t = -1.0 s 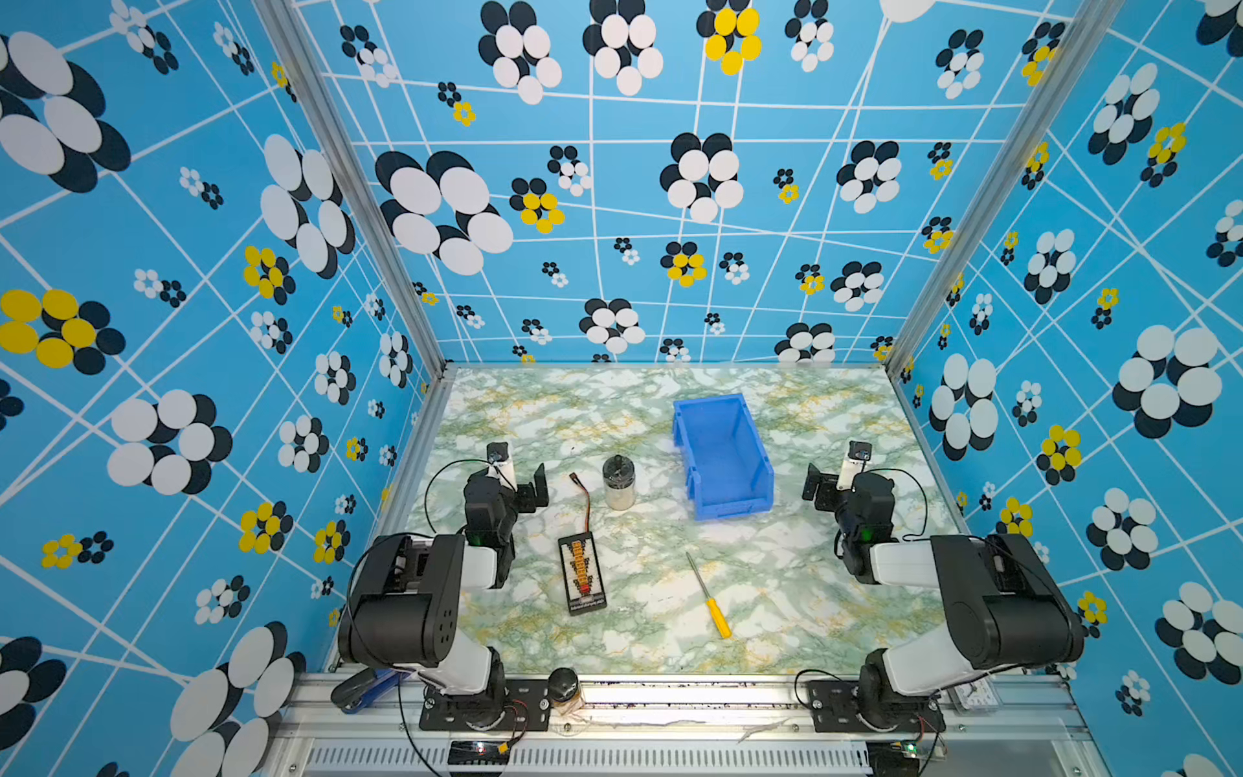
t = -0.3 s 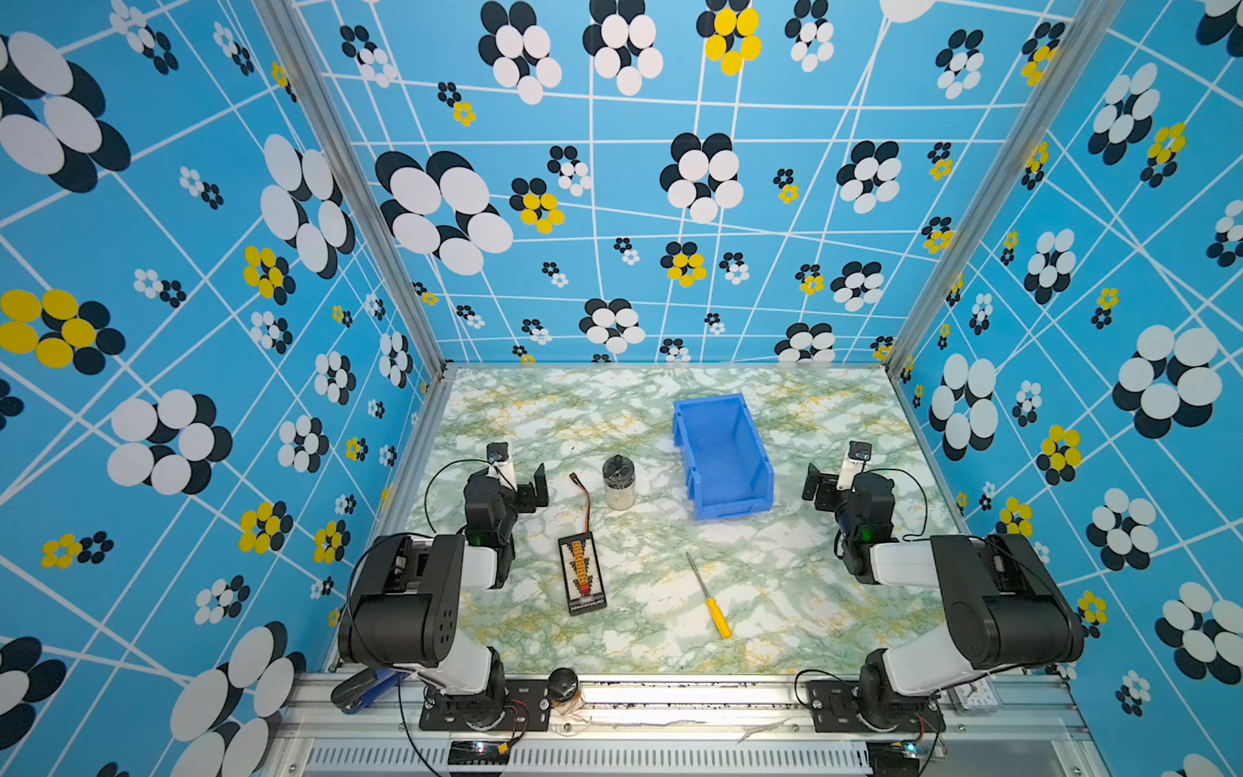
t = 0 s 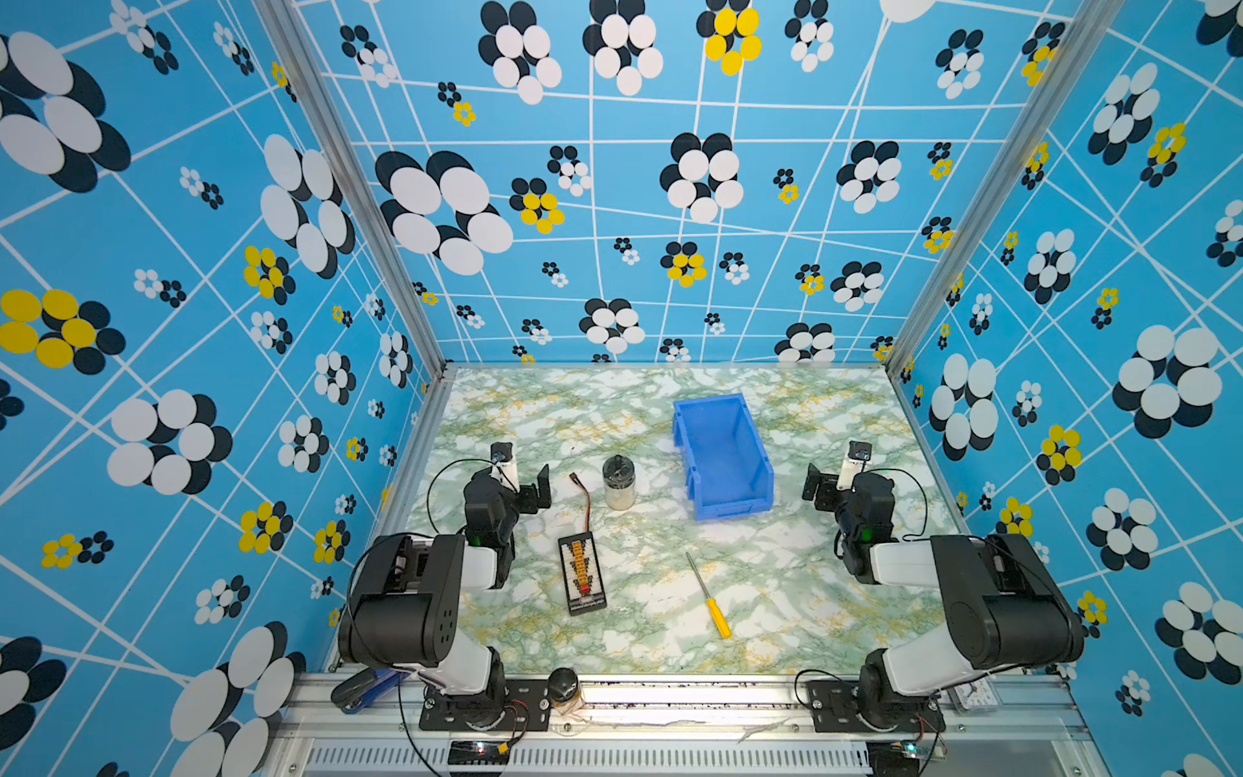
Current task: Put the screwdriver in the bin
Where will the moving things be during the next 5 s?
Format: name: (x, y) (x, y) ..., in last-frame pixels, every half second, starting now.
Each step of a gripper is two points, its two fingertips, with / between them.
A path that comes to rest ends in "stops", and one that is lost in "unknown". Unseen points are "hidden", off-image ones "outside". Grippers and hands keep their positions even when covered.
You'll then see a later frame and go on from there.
yellow-handled screwdriver: (711, 598) (711, 598) (711, 598) (711, 598) (711, 598) (711, 598) hidden hidden hidden hidden (721, 524)
left gripper: (548, 464)/(544, 474) (559, 468)/(554, 478) (563, 457)/(557, 468) (565, 439)/(559, 451) (563, 429)/(558, 438) stops
right gripper: (810, 464)/(816, 474) (810, 464)/(816, 474) (833, 450)/(837, 459) (812, 477)/(817, 484) (723, 575)/(735, 565) (704, 614)/(727, 607) (709, 619)/(727, 612) (713, 618)/(724, 612) (716, 614)/(728, 608) (720, 609)/(732, 603) (725, 573)/(737, 567)

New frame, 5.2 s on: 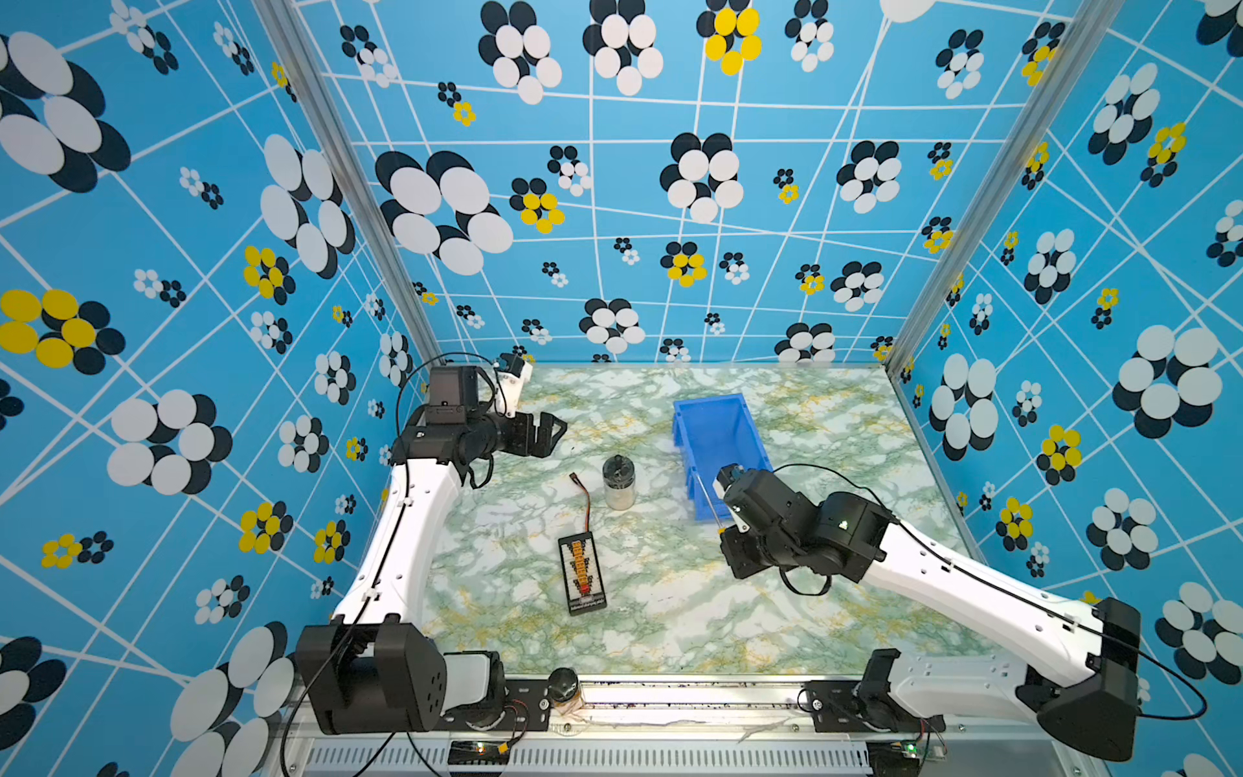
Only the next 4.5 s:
yellow-handled screwdriver: (721, 524) (729, 477) (713, 451) (707, 458) stops
left gripper: (569, 423)/(563, 431) (570, 425)/(563, 433) (571, 433)/(563, 441) (571, 435)/(563, 443) (571, 435)/(564, 443) (573, 435)/(566, 443) (570, 433)/(564, 441) (557, 423)/(552, 433) (524, 465)/(517, 471) (528, 464)/(519, 471)
right gripper: (726, 552)/(738, 546) (731, 497)/(742, 493) (715, 468)/(726, 464) (709, 474)/(721, 470) (702, 477)/(716, 473) (700, 470)/(721, 464) (712, 437)/(730, 431) (767, 398)/(775, 392) (841, 446)/(848, 449) (844, 467)/(851, 473)

